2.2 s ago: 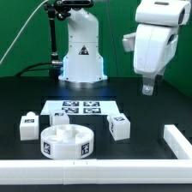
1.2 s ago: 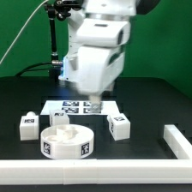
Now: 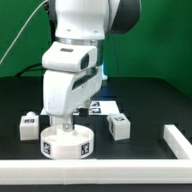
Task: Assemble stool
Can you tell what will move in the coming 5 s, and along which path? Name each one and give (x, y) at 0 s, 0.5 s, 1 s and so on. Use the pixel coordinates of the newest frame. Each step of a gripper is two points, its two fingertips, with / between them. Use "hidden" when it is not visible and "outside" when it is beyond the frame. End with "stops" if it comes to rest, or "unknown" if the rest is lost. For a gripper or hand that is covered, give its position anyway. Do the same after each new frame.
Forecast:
round white stool seat: (67, 142) (67, 142) (67, 142) (67, 143) (74, 144) (93, 146) (122, 151) (143, 152) (150, 152) (150, 151) (148, 151)
gripper: (69, 129)/(81, 118) (68, 136)/(81, 124) (72, 139)/(81, 128) (76, 133)/(77, 132) (76, 133)/(77, 132) (98, 135)/(98, 135) (122, 141)/(122, 141) (142, 143)/(142, 142) (153, 142)/(153, 141) (153, 143)/(155, 139) (152, 136)/(156, 124)

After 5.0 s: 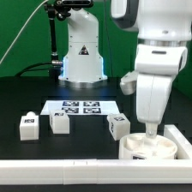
gripper: (152, 136)/(156, 124) (136, 115)/(144, 107) (114, 114)/(126, 107) (104, 115)/(126, 110) (103, 115)/(133, 112) (103, 119)/(135, 118) (102, 122)/(135, 121) (104, 119)/(136, 120) (103, 120)/(134, 119) (107, 125)/(137, 124) (106, 132)/(136, 130)

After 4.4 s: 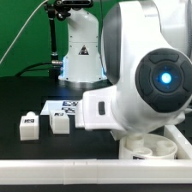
white stool leg: (119, 126) (119, 126) (119, 126) (119, 125) (123, 110) (128, 107) (137, 103) (140, 102) (145, 103) (143, 108) (139, 112)
gripper: (106, 122)/(136, 121) (107, 130)/(137, 129) (108, 132)/(134, 131) (113, 132)/(129, 131) (117, 110)/(133, 110) (120, 113)/(136, 112) (129, 101)/(147, 100) (132, 102)/(151, 101) (136, 96)/(156, 94) (130, 98)/(150, 97) (129, 102)/(150, 99)

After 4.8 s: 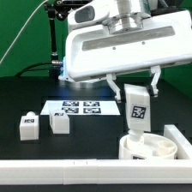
white stool leg: (138, 111) (141, 114) (144, 117) (147, 120) (146, 122) (145, 125) (144, 128) (144, 130) (140, 129) (140, 129) (140, 130)
gripper: (124, 101)/(145, 98) (123, 104)/(144, 101) (132, 111)/(154, 107) (133, 113)/(154, 109) (133, 115)/(154, 111) (132, 116)/(153, 112) (132, 122)/(153, 118) (132, 123)/(152, 119) (128, 121)/(148, 118) stops

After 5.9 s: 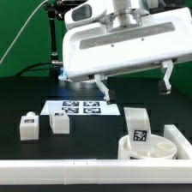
white stool leg: (139, 132) (139, 132) (139, 132) (139, 132) (139, 132) (139, 132) (139, 132) (139, 130) (139, 129) (142, 129) (145, 130)
gripper: (115, 104)/(158, 97) (116, 105)/(159, 98) (124, 106)/(166, 98) (123, 106)/(162, 96) (131, 106)/(164, 96) (145, 111)/(155, 99) (150, 121)/(147, 107) (145, 130)/(143, 114) (144, 126)/(143, 118) (139, 126)/(147, 118) (138, 127)/(154, 120)

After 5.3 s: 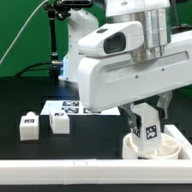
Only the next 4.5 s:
white stool leg: (146, 130) (152, 129) (161, 129) (167, 130) (172, 131) (174, 132) stops
gripper: (138, 126)/(156, 120) (139, 124)/(160, 121) (148, 122)/(169, 122) (156, 122)/(172, 124) (162, 121)/(172, 125) (161, 115)/(181, 121) (161, 110)/outside (158, 111)/outside (157, 113)/outside (162, 114)/(190, 103)

